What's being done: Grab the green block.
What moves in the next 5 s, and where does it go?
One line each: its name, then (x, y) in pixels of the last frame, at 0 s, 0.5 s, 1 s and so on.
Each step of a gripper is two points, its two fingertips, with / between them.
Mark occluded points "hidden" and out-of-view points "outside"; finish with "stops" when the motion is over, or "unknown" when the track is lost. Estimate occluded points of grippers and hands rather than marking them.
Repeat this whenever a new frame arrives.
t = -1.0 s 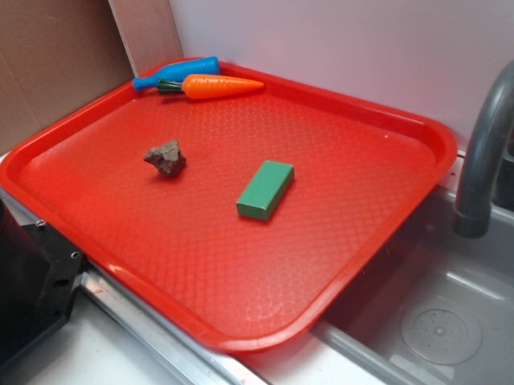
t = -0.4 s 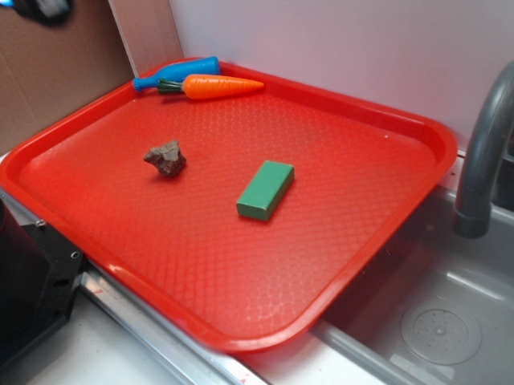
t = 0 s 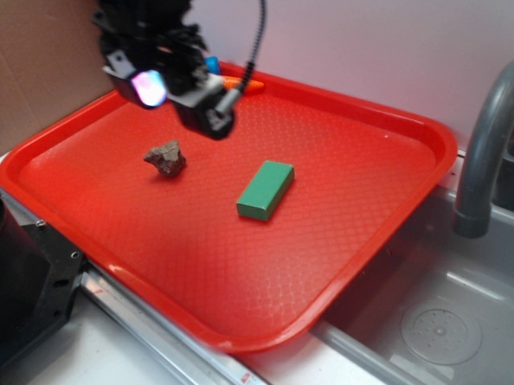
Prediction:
green block: (266, 190) (267, 191) (281, 186) (311, 181) (254, 238) (252, 239) (252, 239) (252, 239) (252, 239) (252, 236) (252, 233)
robot's right gripper: (156, 110)/(205, 133) (220, 150)/(274, 172) (239, 185)/(293, 199) (269, 187)/(325, 200) (189, 172)/(240, 196) (239, 127)/(290, 147) (255, 163)/(311, 184) (204, 256)/(257, 293) (226, 251)/(275, 287) (233, 239)/(277, 269) (234, 244)/(268, 265)

